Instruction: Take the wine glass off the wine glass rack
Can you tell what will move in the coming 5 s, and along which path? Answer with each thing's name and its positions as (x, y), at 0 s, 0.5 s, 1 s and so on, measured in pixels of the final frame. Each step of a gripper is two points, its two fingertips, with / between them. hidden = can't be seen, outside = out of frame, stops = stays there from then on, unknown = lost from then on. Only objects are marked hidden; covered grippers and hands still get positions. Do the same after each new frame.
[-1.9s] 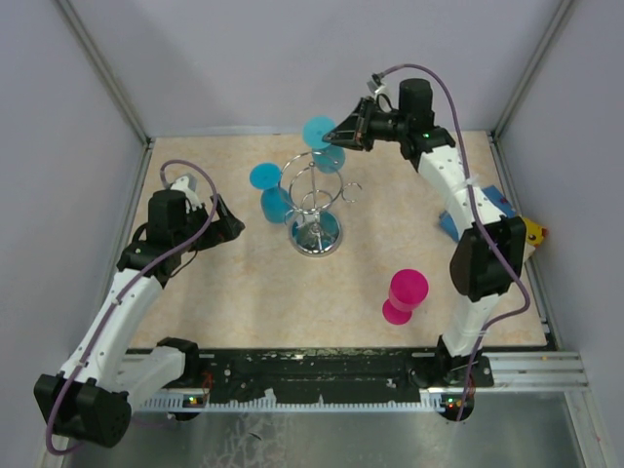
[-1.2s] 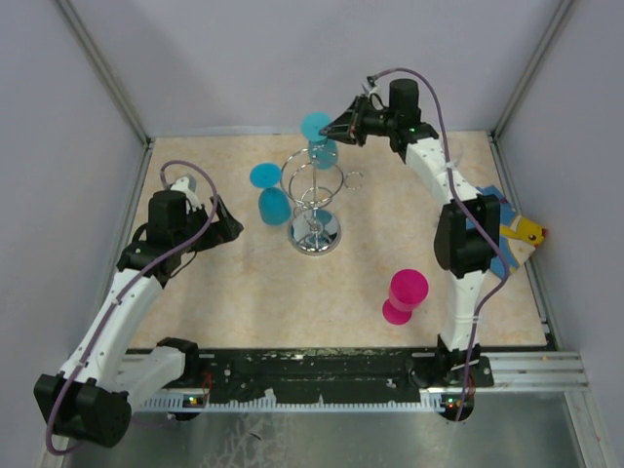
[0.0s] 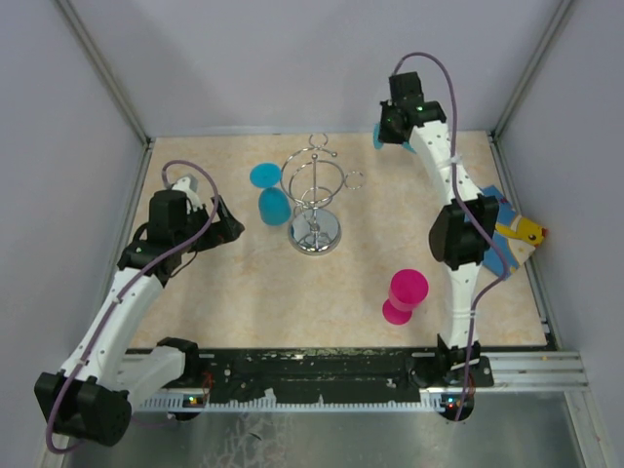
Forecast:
light blue wine glass: (404, 137) (436, 136) (434, 140) (436, 150) (444, 156) (449, 156) (449, 161) (443, 164) (432, 163) (425, 162) (422, 165)
robot's right gripper: (381, 141)/(382, 141) (399, 150)/(400, 150) (397, 154)/(398, 154) (405, 168)/(405, 168) (419, 179)/(419, 178) (421, 176)/(421, 176) (422, 184)/(422, 184) (416, 189)/(418, 187) (409, 193)/(419, 186) (401, 192)/(412, 185) (385, 200)/(399, 193)

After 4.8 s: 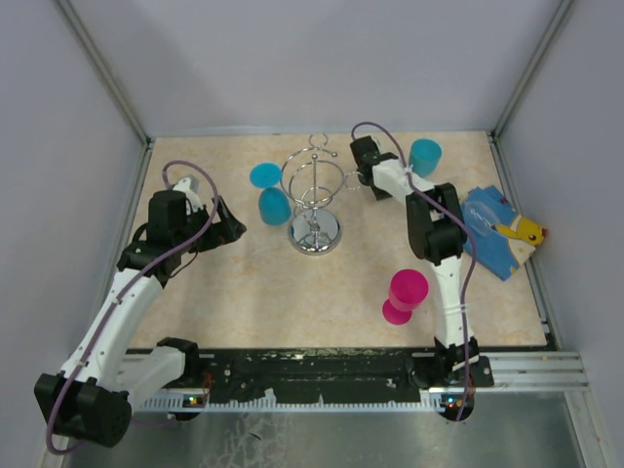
robot's right gripper: (390, 195)/(402, 188) (382, 201)/(398, 194) (384, 195)/(402, 188) (407, 185)/(431, 182) (446, 184)/(460, 191) (451, 155)/(463, 187) (456, 173)/(451, 198) (456, 176)/(449, 197) (460, 190)/(453, 206) (464, 189)/(459, 200) (463, 194)/(460, 200)

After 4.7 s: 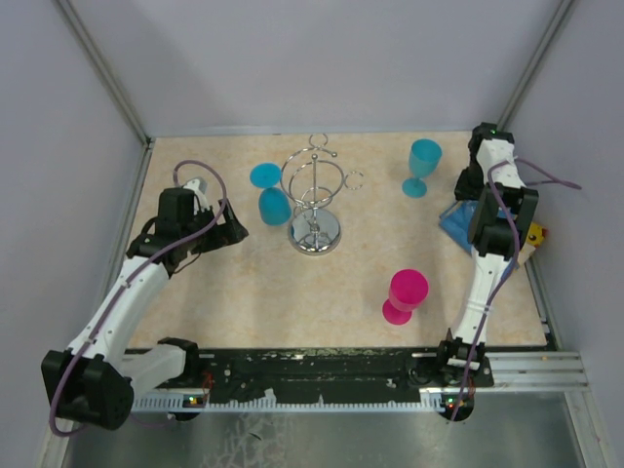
clear wine glass: (474, 214) (476, 211) (482, 202) (495, 180) (505, 164) (514, 164) (493, 160) (458, 164) (423, 173) (405, 178) (407, 174)
robot's right gripper: (462, 194)/(459, 201) (463, 196)/(462, 198) (467, 193)/(467, 194) (470, 174)/(470, 175) (479, 181)/(480, 182) (499, 178)/(500, 179) (474, 190)/(475, 190) (443, 189)/(444, 189) (418, 194)/(419, 193) (403, 202)/(403, 201) (406, 198)/(406, 198)

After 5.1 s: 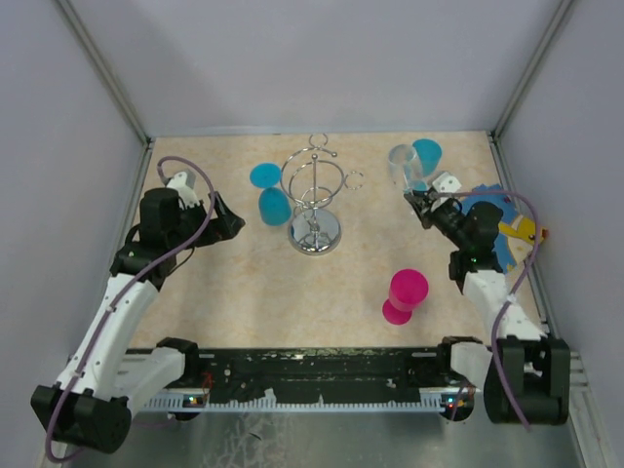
clear wine glass: (409, 173) (327, 217) (271, 267) (247, 277) (234, 274) (226, 271) (224, 277) (228, 276) (237, 274) stops
robot's left gripper: (215, 228)/(243, 221) (211, 230)/(240, 222) (204, 238)/(232, 226) (211, 253)/(237, 239) (213, 256)/(239, 242) (220, 257)/(244, 243) (225, 257)/(248, 243) (225, 254)/(247, 239) (206, 234)/(232, 217) (198, 224)/(225, 206) (197, 224)/(225, 207)
robot's right gripper: (406, 192)/(406, 191) (334, 232)/(335, 231) (292, 289)/(293, 288) (262, 295)/(263, 294) (255, 292)/(256, 291) (247, 285)/(250, 281) (242, 281)/(245, 277) (241, 282)/(241, 281) (245, 284)/(246, 283) (241, 290)/(246, 285) (243, 298)/(260, 280)

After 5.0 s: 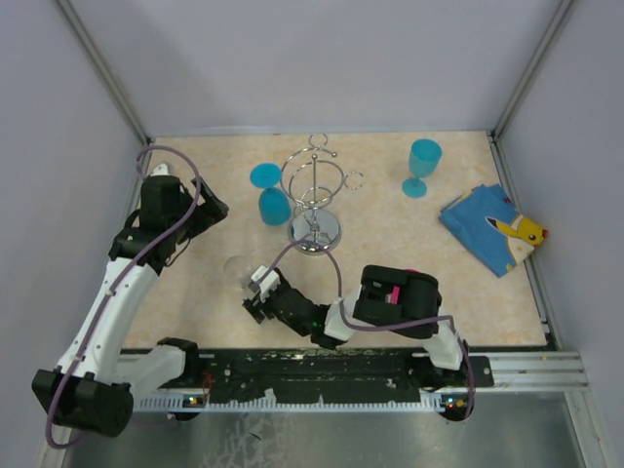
blue wine glass: (271, 196) (271, 196) (271, 196) (271, 196) (271, 196) (271, 196) (272, 196) (267, 194) (254, 188) (232, 176) (185, 163)
robot's left gripper: (197, 224)/(225, 207) (194, 224)/(222, 207) (198, 224)/(226, 208) (212, 201)/(234, 186) (236, 176)/(247, 165) (248, 175)/(255, 167) (255, 173)/(257, 170) (255, 168)/(255, 168) (249, 166)/(249, 166) (235, 155)/(235, 155) (188, 124)/(188, 124)
robot's right gripper: (244, 299)/(260, 280) (247, 307)/(266, 285) (258, 297)/(281, 277) (311, 270)/(339, 253) (336, 271)/(362, 258) (343, 272)/(369, 260) (354, 272)/(380, 262) (356, 272)/(381, 262) (356, 275)/(381, 265) (358, 275)/(383, 265) (362, 275)/(387, 266)

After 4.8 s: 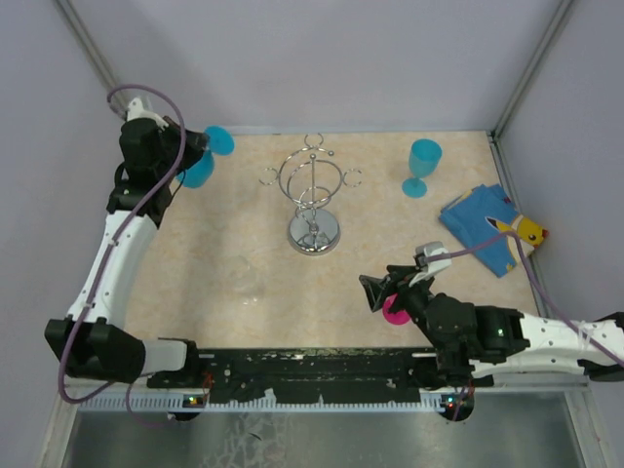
blue wine glass: (203, 160) (146, 171) (134, 188) (129, 191) (141, 183) (154, 177) (160, 176) (168, 176) stops
robot's left gripper: (205, 136)/(205, 136) (173, 146)/(173, 146) (165, 170)/(165, 170) (164, 180)/(164, 180) (176, 191)/(176, 191) (186, 191)/(186, 191) (188, 191)/(190, 192) (187, 186)/(197, 192) (192, 180)/(206, 186) (216, 171)/(233, 175) (197, 115)/(217, 114)
robot's right gripper: (361, 275)/(386, 265) (367, 277)/(390, 268) (372, 279)/(396, 270) (377, 282)/(399, 274) (381, 281)/(403, 273) (384, 282)/(405, 274) (384, 282)/(405, 274) (383, 282)/(405, 274) (383, 283)/(405, 275) (372, 285)/(398, 276) (373, 249)/(407, 243)

